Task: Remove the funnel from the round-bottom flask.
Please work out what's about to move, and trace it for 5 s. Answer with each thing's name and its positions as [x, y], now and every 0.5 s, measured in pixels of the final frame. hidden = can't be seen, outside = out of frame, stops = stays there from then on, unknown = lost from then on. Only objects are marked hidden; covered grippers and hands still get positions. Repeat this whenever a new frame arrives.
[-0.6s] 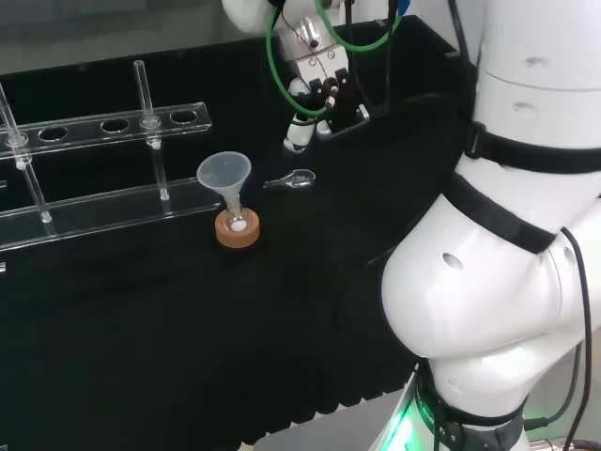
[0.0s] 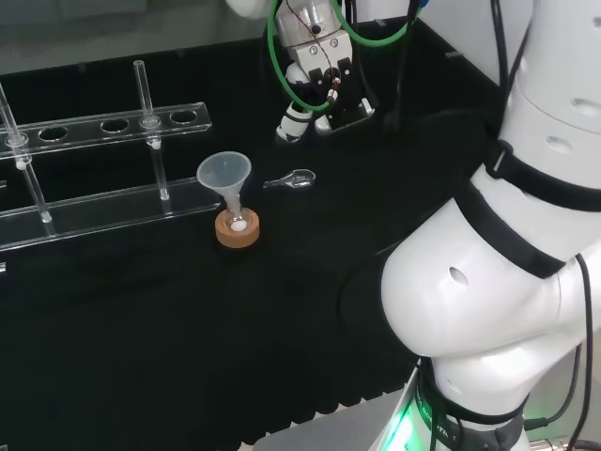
robot's hand: [290, 113] [264, 111] [223, 130] [198, 141] [188, 158] [197, 171] [196, 171] [207, 177] [216, 179] [217, 178] [227, 170]

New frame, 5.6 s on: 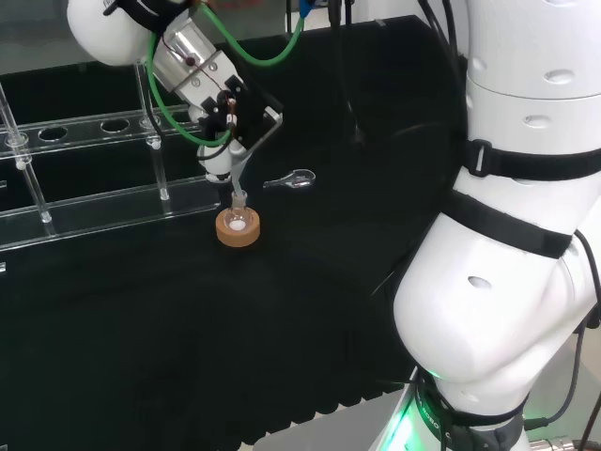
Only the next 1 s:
translucent plastic funnel: [228, 156] [226, 130] [224, 103]
robot's hand: [229, 157] [227, 133] [225, 100]

